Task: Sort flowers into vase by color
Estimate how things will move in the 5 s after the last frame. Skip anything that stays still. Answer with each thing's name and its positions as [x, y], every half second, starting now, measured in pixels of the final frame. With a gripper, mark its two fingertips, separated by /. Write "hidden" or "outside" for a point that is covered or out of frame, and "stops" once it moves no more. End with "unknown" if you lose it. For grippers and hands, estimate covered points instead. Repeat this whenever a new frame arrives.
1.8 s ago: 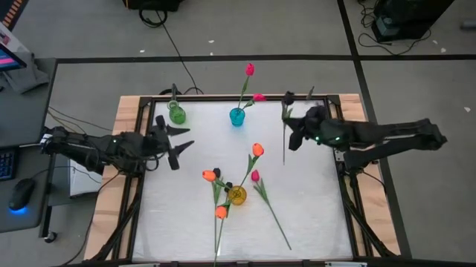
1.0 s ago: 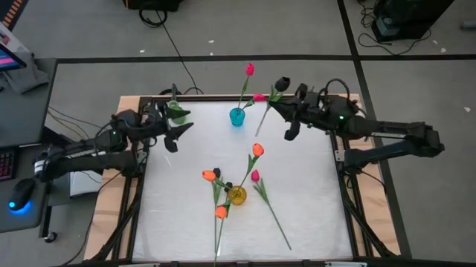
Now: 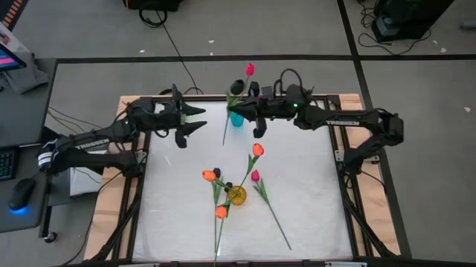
black tulip: [231, 105] [222, 108] [221, 109] [221, 110] [221, 110] [221, 110] [222, 113] [220, 113] [205, 102] [185, 90] [168, 77]
robot's left gripper: [206, 111]/[207, 122] [216, 111]/[216, 122] [221, 112]/[221, 123] [221, 112]/[221, 122] [221, 114]/[221, 119] [221, 117]/[221, 118] [221, 119]/[221, 120] [220, 119]/[220, 120] [205, 109]/[205, 110] [184, 95]/[185, 96] [170, 82]/[171, 83]
robot's right gripper: [230, 107]/[230, 107] [221, 109]/[221, 109] [221, 112]/[221, 112] [220, 114]/[220, 113] [219, 114]/[219, 113] [219, 113]/[219, 113] [220, 113]/[220, 107] [230, 111]/[230, 105] [256, 122]/[256, 116] [272, 142]/[271, 137] [271, 152]/[270, 147]

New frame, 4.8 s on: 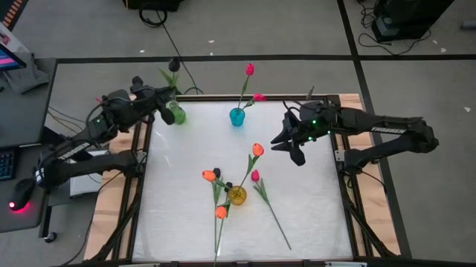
black tulip: [173, 82] [163, 71] [161, 65] [162, 69] [164, 73] [165, 76] [168, 79] [171, 82] stops
robot's left gripper: [174, 87]/[175, 87] [163, 73]/[163, 74] [162, 70]/[162, 70] [165, 74]/[165, 74] [166, 78]/[167, 78] [167, 81]/[167, 81] [167, 84]/[168, 84] [172, 87]/[173, 87] stops

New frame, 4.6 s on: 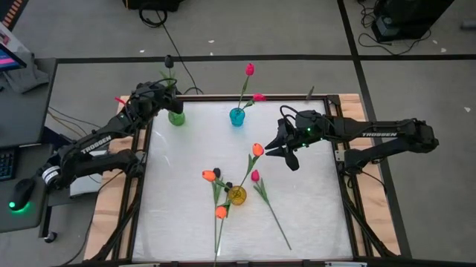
orange tulip: [219, 182] [219, 182] [219, 182] [219, 182] [219, 182] [219, 182] [226, 202] stops
robot's left gripper: [170, 86]/[173, 87] [167, 86]/[173, 89] [162, 88]/[168, 92] [162, 108]/[168, 112] [176, 135]/[180, 139] [187, 153]/[192, 158] [197, 172]/[203, 176] [178, 182]/[183, 188] [209, 201]/[211, 209] [206, 195]/[210, 201] [211, 195]/[217, 198]

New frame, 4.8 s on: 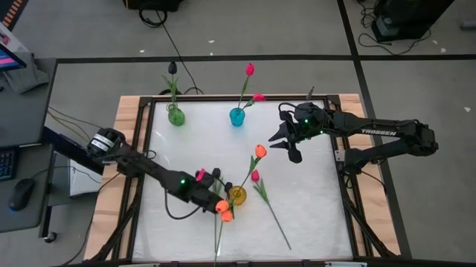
black tulip: [216, 202] [216, 202] [215, 202] [215, 202] [213, 202] [211, 202] [209, 202] [207, 202] [202, 200] [194, 186] [187, 154]
robot's left gripper: [208, 194]/[214, 198] [211, 194]/[217, 197] [211, 191]/[217, 194] [206, 191]/[212, 193] [192, 189]/[199, 192] [203, 193]/[210, 195] [202, 194]/[209, 195] [203, 196]/[209, 197] [204, 195]/[205, 195] [194, 183]/[194, 184] [179, 156]/[180, 157]

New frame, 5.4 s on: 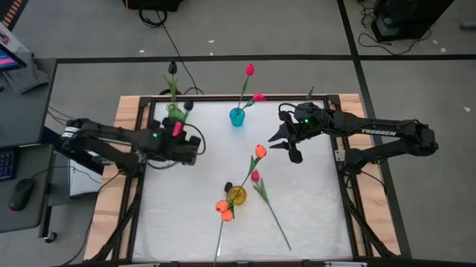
black tulip: [181, 128] [172, 102] [163, 76] [155, 57] [153, 67] [157, 76] [155, 75] [161, 78] [164, 81] [164, 85] [164, 89]
robot's left gripper: [181, 126]/[182, 126] [167, 93]/[168, 93] [163, 67]/[164, 68] [158, 57]/[159, 58] [157, 64]/[158, 64] [159, 77]/[160, 77] [158, 74]/[159, 74] [162, 78]/[163, 78] [165, 81]/[166, 81] [161, 81]/[164, 82] [160, 84]/[167, 87]

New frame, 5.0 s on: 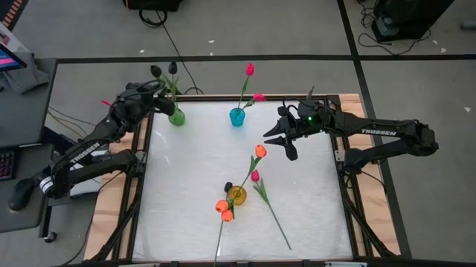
robot's left gripper: [160, 84]/[167, 87] [152, 90]/[163, 95] [151, 114]/[160, 119] [170, 142]/[176, 147] [185, 160]/[190, 166] [199, 175]/[201, 183] [194, 167]/[198, 177] stops
robot's right gripper: [264, 143]/[263, 137] [265, 143]/[264, 138] [265, 143]/[264, 138] [265, 144]/[264, 138] [267, 141]/[266, 136] [277, 144]/[277, 140] [285, 165]/[287, 162] [277, 188]/[280, 185] [272, 202]/[275, 198] [268, 205]/[272, 201] [268, 205]/[272, 201]

